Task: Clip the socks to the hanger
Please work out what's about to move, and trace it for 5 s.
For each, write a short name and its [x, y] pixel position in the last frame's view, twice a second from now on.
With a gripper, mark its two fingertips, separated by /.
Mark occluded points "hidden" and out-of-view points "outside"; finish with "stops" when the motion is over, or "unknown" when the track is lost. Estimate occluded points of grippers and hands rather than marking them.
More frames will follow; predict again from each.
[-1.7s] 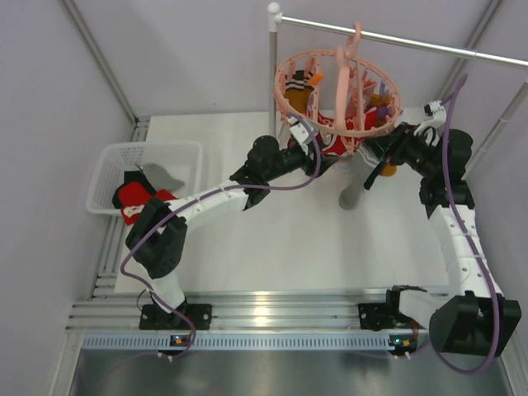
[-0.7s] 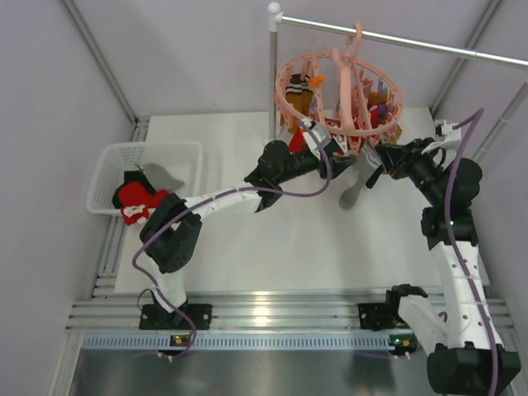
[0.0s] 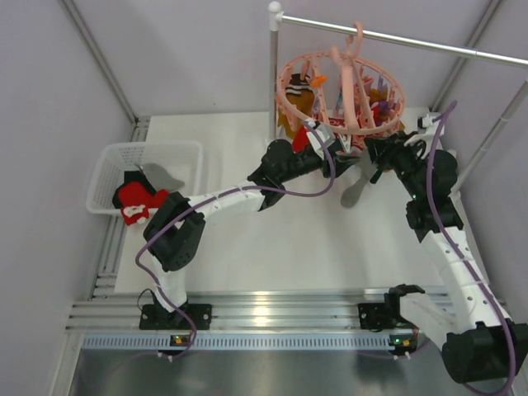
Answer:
robot's left gripper: [352, 144]/[360, 158] [353, 144]/[361, 158] [354, 145]/[362, 159] [351, 143]/[361, 157] [348, 140]/[358, 154] [353, 145]/[356, 149] [354, 146]/[357, 150] [353, 145]/[359, 153] [337, 165]/[347, 180] [342, 170]/[351, 186] [347, 154]/[358, 171]

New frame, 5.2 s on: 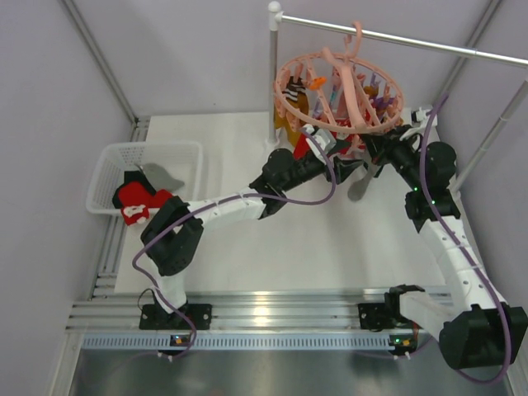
robot's left gripper: [351, 143]/[363, 160] [352, 139]/[362, 151] [357, 144]/[360, 148] [357, 144]/[360, 148] [359, 146]/[361, 149] [358, 145]/[360, 149] [342, 156]/[351, 169] [194, 128]/[211, 131] [128, 156]/[143, 150] [130, 164]/[141, 158] [136, 165]/[139, 162]
robot's right gripper: [363, 133]/[363, 133] [363, 135]/[363, 135] [357, 138]/[364, 136] [360, 140]/[373, 137] [354, 139]/[367, 135] [360, 134]/[360, 134] stops

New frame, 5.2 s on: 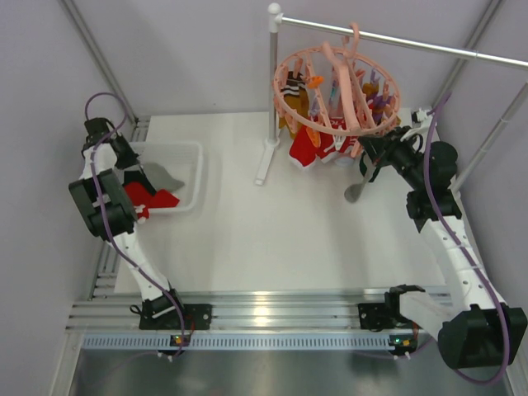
grey sock with white stripes: [160, 177] [159, 167] [165, 175] [176, 188] [173, 188] [173, 188] [173, 189] [174, 190] [172, 138] [262, 165] [320, 207]
robot's left gripper: [138, 162]/[138, 162] [138, 119]/[138, 119] [164, 144]/[164, 144] [179, 172]/[179, 172] [156, 154]/[168, 158] [151, 171]/[162, 167] [162, 185]/[173, 179] [169, 181]/[169, 181] [174, 118]/[174, 118] [268, 143]/[268, 143] [335, 186]/[335, 186]

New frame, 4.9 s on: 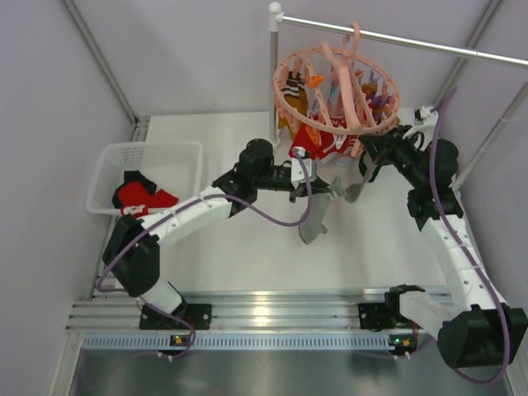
grey sock with white stripes: [318, 210] [328, 191] [331, 181] [332, 181] [334, 183] [335, 181] [338, 178] [343, 177] [346, 168] [344, 174] [340, 172]
robot's left gripper: [330, 188]/[330, 188] [345, 168]/[345, 168] [347, 161]/[347, 161] [346, 161]/[346, 161] [346, 161]/[346, 161] [348, 158]/[348, 158] [351, 151]/[351, 151] [354, 149]/[357, 156] [334, 155]/[345, 179] [258, 137]/[281, 150] [205, 172]/[230, 178]
robot's right gripper: [362, 136]/[362, 136] [361, 136]/[361, 136] [360, 137]/[360, 137] [363, 135]/[363, 135] [364, 134]/[364, 134] [363, 134]/[364, 135] [362, 134]/[365, 134] [356, 135]/[369, 135] [372, 132]/[386, 134] [391, 136]/[417, 139] [373, 184]/[398, 180]

